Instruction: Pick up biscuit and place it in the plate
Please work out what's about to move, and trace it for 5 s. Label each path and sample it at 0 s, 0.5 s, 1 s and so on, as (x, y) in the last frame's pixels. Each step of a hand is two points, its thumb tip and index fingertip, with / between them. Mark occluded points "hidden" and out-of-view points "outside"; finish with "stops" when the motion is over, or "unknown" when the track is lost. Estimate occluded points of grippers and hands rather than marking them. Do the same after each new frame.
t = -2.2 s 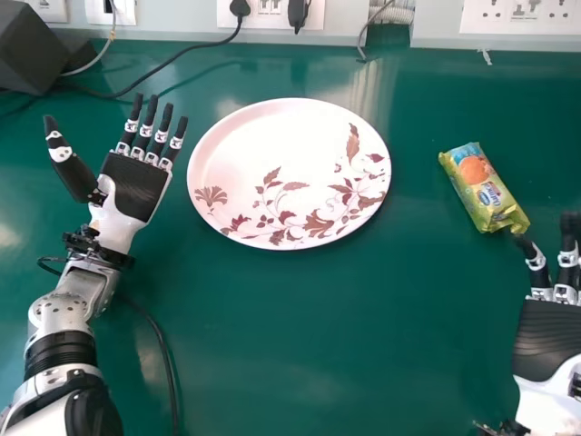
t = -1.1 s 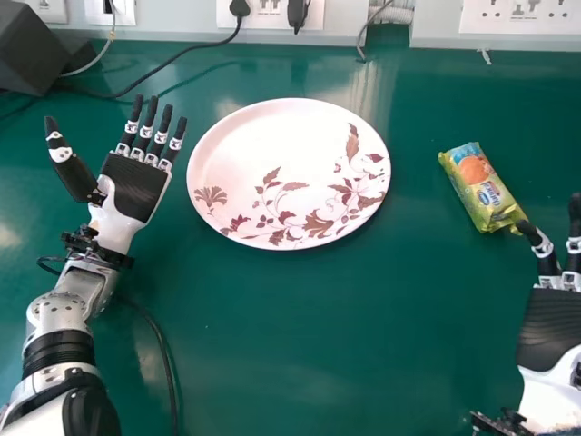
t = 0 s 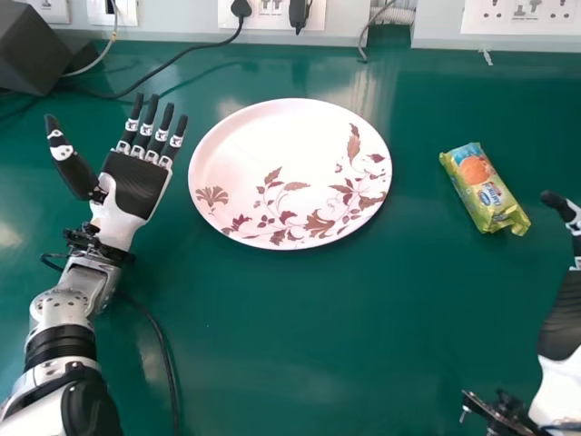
right robot hand: outside outside outside outside (542, 157)/(579, 112) (495, 157)/(579, 105) (484, 150)/(579, 97) (473, 144)/(579, 93) (465, 134)/(573, 88) (455, 134)/(556, 93) (447, 140)/(537, 104)

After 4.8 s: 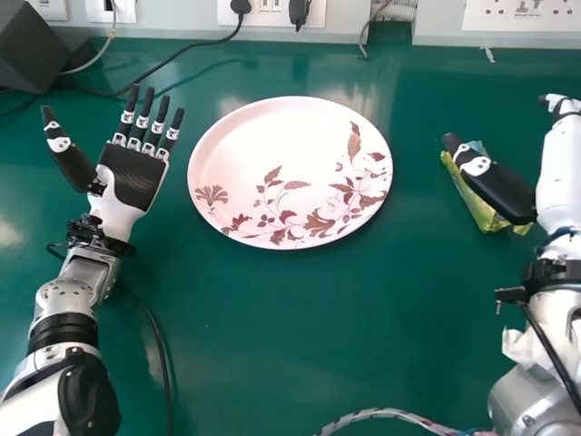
yellow-green biscuit packet: (484, 188) (484, 188) (484, 188) (484, 188) (484, 188) (484, 188) (486, 185) (486, 182) (488, 176) (496, 176) (502, 179)
right robot hand: (448, 137)/(542, 99) (444, 145)/(530, 113) (440, 155)/(520, 126) (438, 163)/(513, 137) (438, 169)/(508, 147) (441, 175)/(507, 157) (439, 193)/(502, 169) (440, 187)/(502, 165) (441, 182)/(504, 159) (461, 173)/(511, 162) (472, 180)/(516, 167)

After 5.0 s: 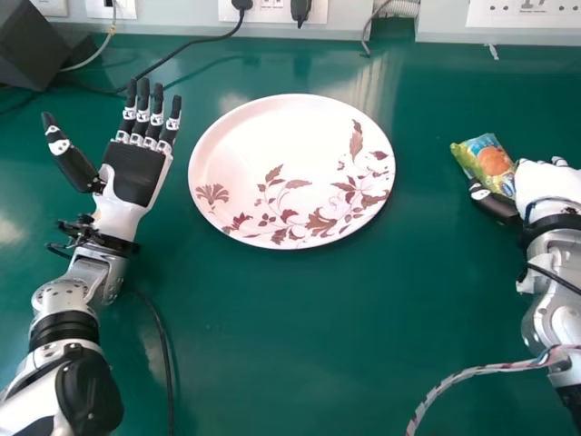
yellow-green biscuit packet: (502, 179) (503, 178) (504, 178) (505, 177) (503, 177) (502, 177) (500, 163) (497, 149) (491, 133) (480, 115) (459, 97)
left robot hand: (46, 114)/(132, 80) (51, 120)/(134, 86) (56, 125)/(136, 93) (59, 130)/(138, 98) (57, 128)/(137, 98) stops
right robot hand: (472, 180)/(516, 167) (474, 179)/(518, 166) (477, 179)/(520, 166) (478, 178)/(522, 165) (476, 178)/(521, 164) (474, 178)/(519, 163) (473, 167)/(521, 150) (471, 155)/(521, 136) (463, 141)/(515, 118) (450, 124)/(504, 98) (429, 108)/(483, 78)

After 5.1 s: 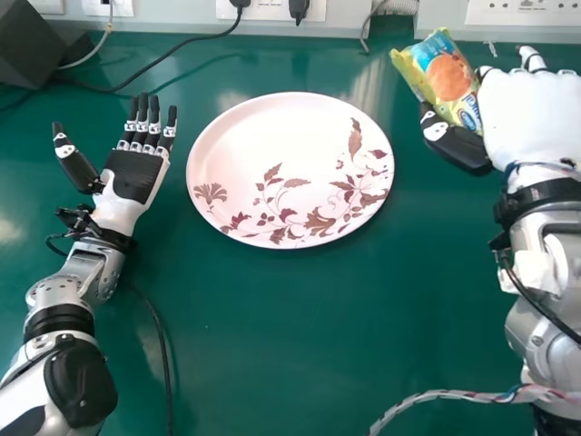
yellow-green biscuit packet: (455, 94) (437, 89) (412, 84) (394, 91) (369, 100) (352, 111) (343, 126) (335, 142) (328, 165) (325, 164) (323, 164)
right robot hand: (424, 104)/(478, 74) (407, 101)/(460, 70) (383, 97)/(433, 64) (367, 103)/(414, 69) (343, 112)/(387, 78) (328, 123)/(369, 89) (320, 138)/(358, 104) (315, 154)/(350, 121) (309, 179)/(340, 146) (306, 178)/(336, 146) (303, 177)/(332, 146)

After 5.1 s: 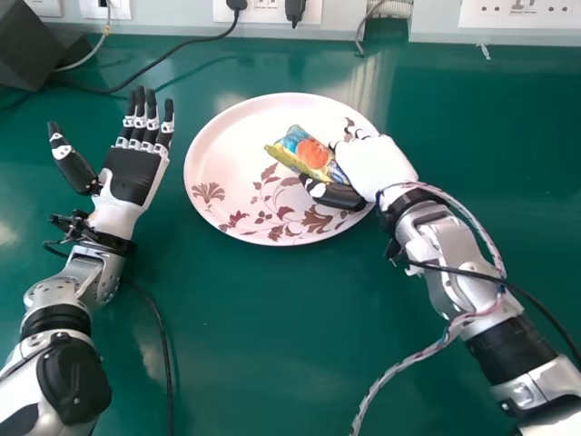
yellow-green biscuit packet: (322, 163) (319, 165) (315, 172) (314, 175) (312, 179) stops
left robot hand: (52, 124)/(133, 92) (48, 122)/(130, 88) (45, 116)/(130, 85) (42, 107)/(132, 77) (41, 105)/(132, 76) (43, 105)/(135, 78) (44, 105)/(135, 79) (43, 105)/(134, 79) (41, 105)/(132, 77) (43, 105)/(135, 79) (46, 106)/(138, 79)
right robot hand: (302, 177)/(331, 146) (298, 178)/(328, 147) (292, 184)/(327, 151) (289, 190)/(326, 155) (284, 197)/(322, 160) (279, 196)/(314, 159) (280, 182)/(316, 136) (284, 168)/(320, 109) (289, 161)/(328, 90) (303, 156)/(349, 79) (318, 151)/(370, 67)

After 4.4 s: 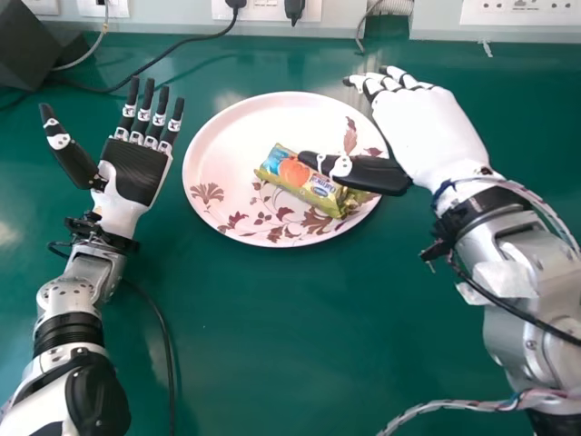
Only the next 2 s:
right robot hand: (300, 156)/(346, 81) (316, 151)/(367, 68) (331, 146)/(389, 56) (358, 141)/(421, 42) (389, 135)/(455, 28)

